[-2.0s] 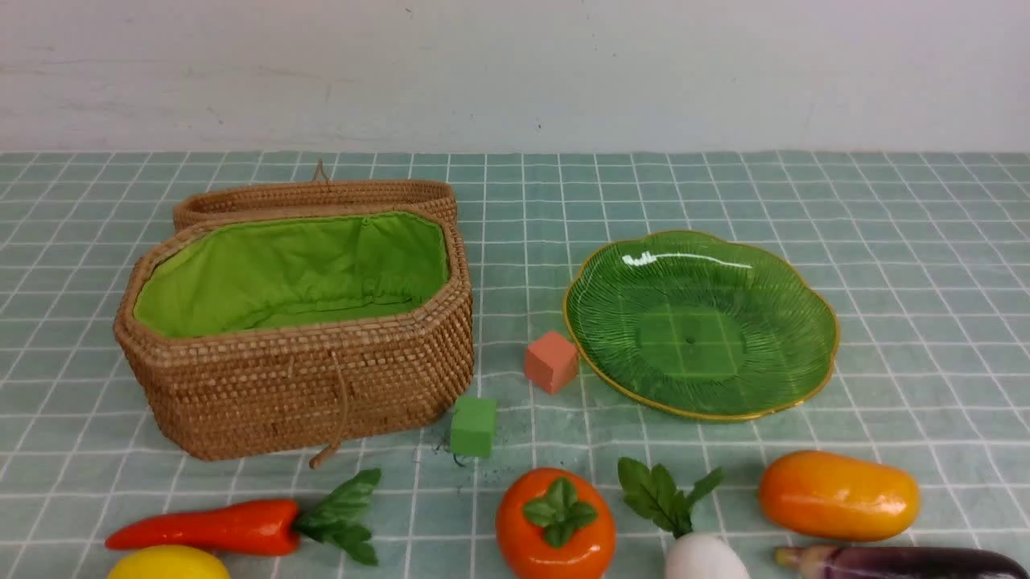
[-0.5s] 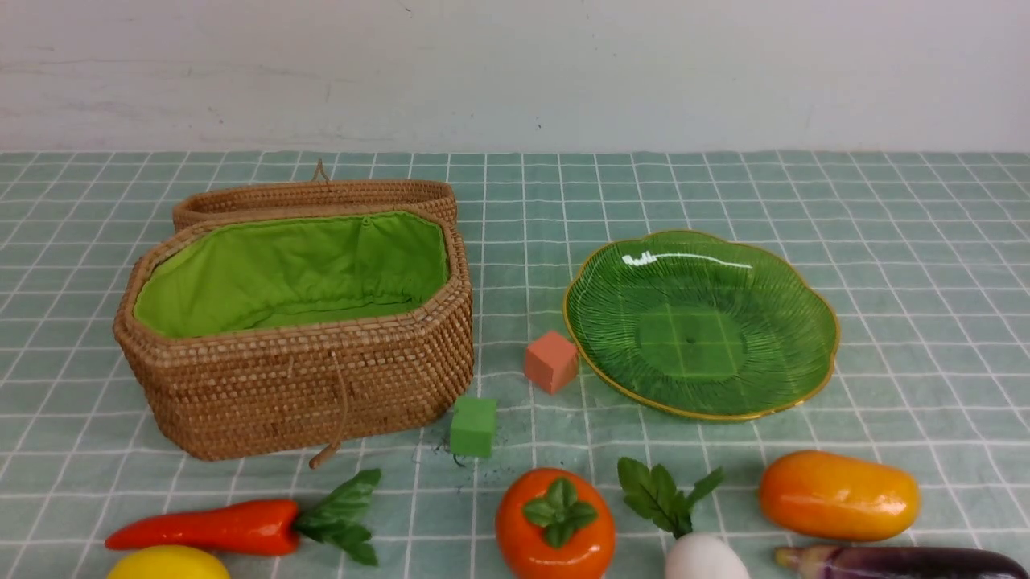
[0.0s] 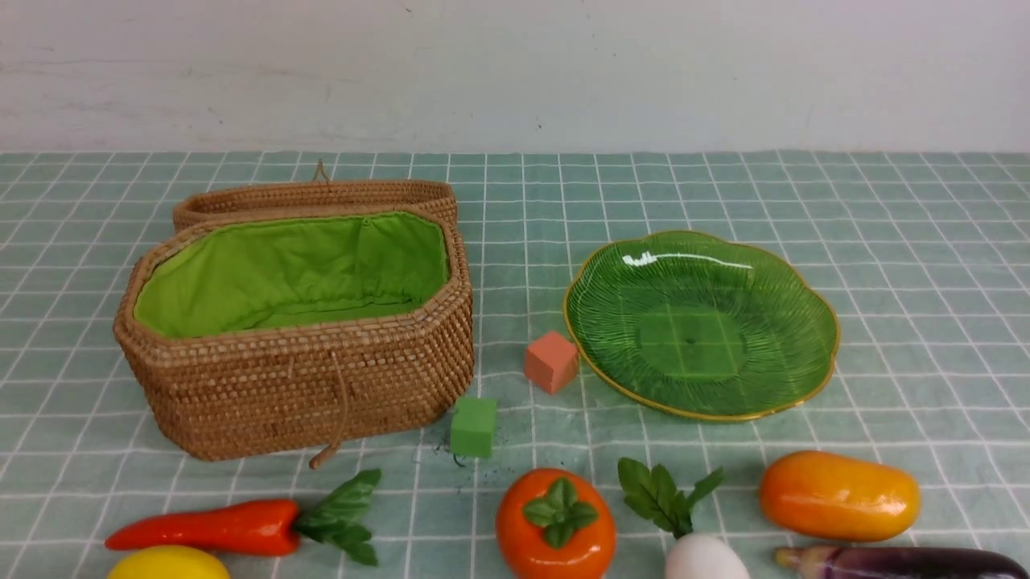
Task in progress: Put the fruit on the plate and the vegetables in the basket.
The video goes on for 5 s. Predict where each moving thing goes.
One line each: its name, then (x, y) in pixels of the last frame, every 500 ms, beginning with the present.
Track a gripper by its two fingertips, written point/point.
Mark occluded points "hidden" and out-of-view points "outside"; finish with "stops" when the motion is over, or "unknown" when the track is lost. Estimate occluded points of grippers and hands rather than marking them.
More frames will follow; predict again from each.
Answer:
yellow lemon: (169, 576) (169, 576) (169, 576) (169, 576) (169, 576) (169, 576) (168, 576) (166, 577) (164, 577) (159, 577) (147, 575)
robot's left gripper: outside outside outside outside outside outside outside/(73, 565) outside/(155, 519) outside/(185, 561) outside/(182, 577) outside

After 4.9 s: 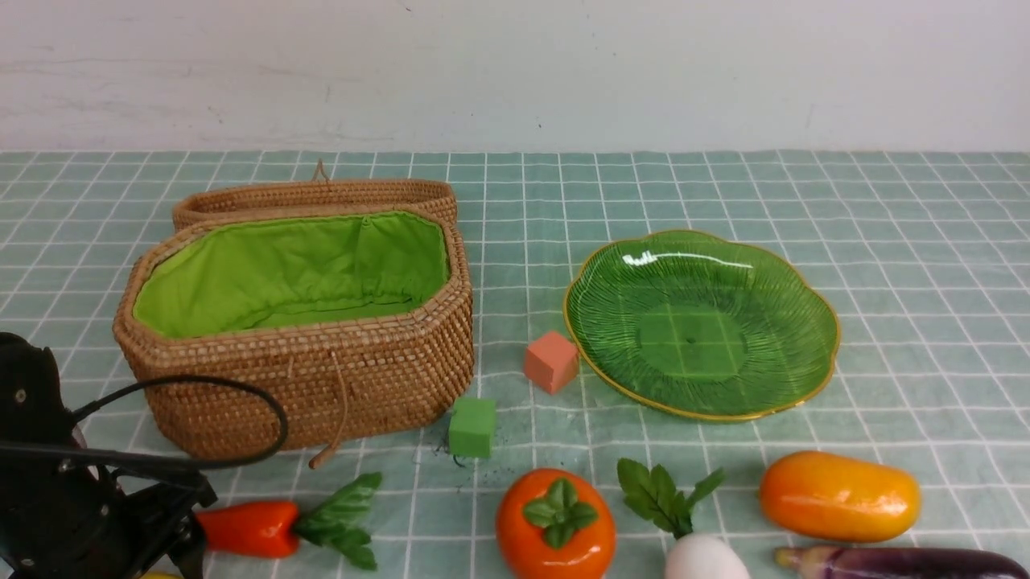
yellow lemon: (156, 577) (109, 565) (183, 279) (479, 227) (599, 225) (641, 290) (643, 332) (652, 336) (636, 325) stops
robot's left gripper: outside outside/(151, 534) (97, 270)/(188, 213) (462, 216)/(542, 194) (576, 202)/(649, 193) (617, 265)/(685, 262) (614, 306)/(684, 302) (606, 311)/(681, 308) (474, 199)/(540, 217) (221, 164)/(307, 181) (126, 559)/outside

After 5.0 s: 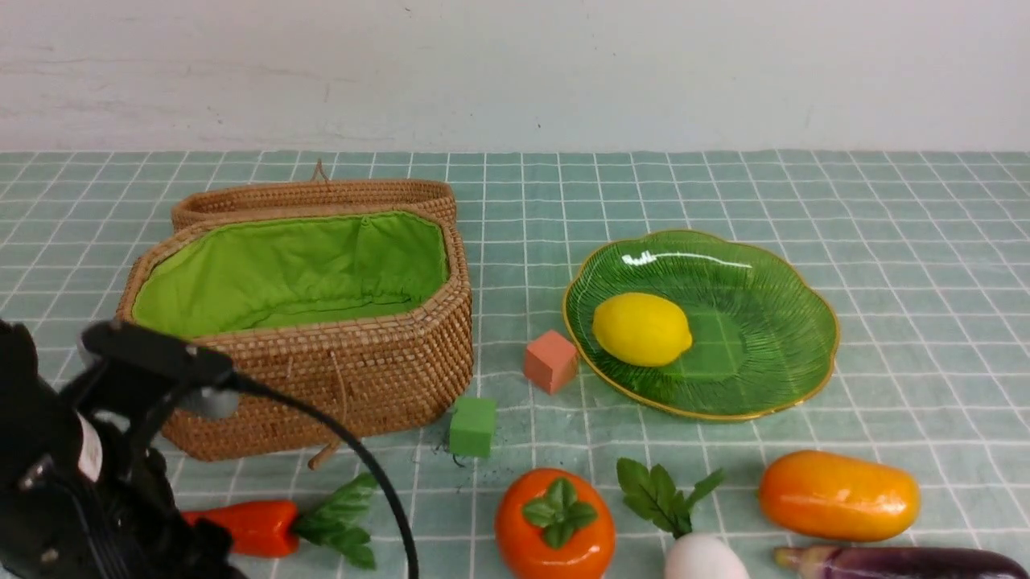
brown potato: hidden hidden hidden hidden hidden hidden (299, 269) (254, 231) (253, 258) (259, 331) (280, 330)
robot's left gripper: (126, 559)/outside outside outside outside outside (303, 520)/outside (212, 217)/(265, 292) (215, 221)/(273, 277) (209, 215)/(277, 264) (207, 212)/(281, 266) (170, 188)/(248, 232)

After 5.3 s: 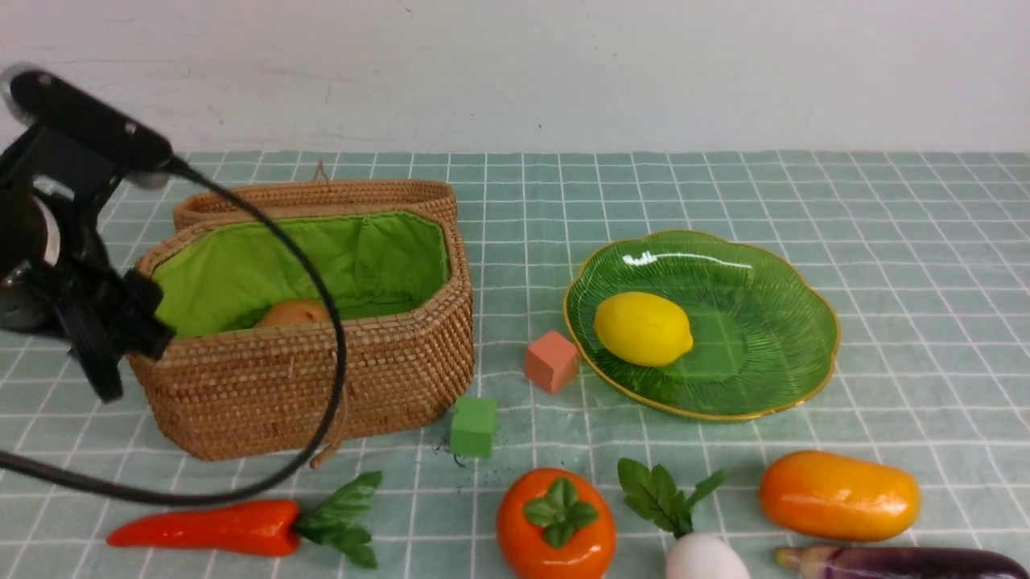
brown potato: (293, 330) (293, 330) (293, 330) (293, 330) (293, 330) (293, 330) (293, 330) (290, 328) (279, 323) (267, 318) (267, 318)
orange carrot with green leaves: (248, 526) (248, 526) (248, 531) (246, 510) (245, 489) (250, 281) (299, 121) (345, 244) (351, 318) (351, 326) (351, 326)
robot's left gripper: (42, 277)/(127, 322) (205, 461)/(230, 537) (252, 504)/(269, 572) (259, 533)/(271, 576) (260, 507)/(276, 552) (218, 270)/(245, 323) (302, 98)/(333, 142) (336, 205)/(361, 241) (281, 195)/(335, 262) outside/(0, 307) outside

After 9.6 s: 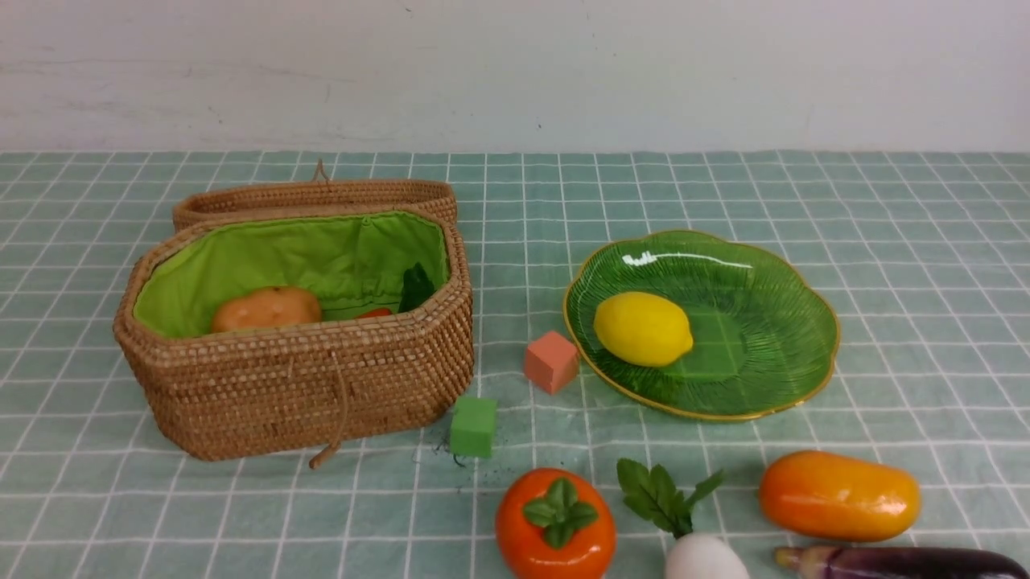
white radish with green leaves: (698, 555) (698, 555) (698, 555) (698, 555) (698, 555) (698, 555) (681, 561) (713, 463) (747, 336) (624, 208) (389, 162)
robot's right gripper: outside outside outside outside/(923, 568) outside outside outside outside/(759, 576) (744, 345)/(818, 323) (609, 238)/(669, 220) (345, 225)/(402, 196)

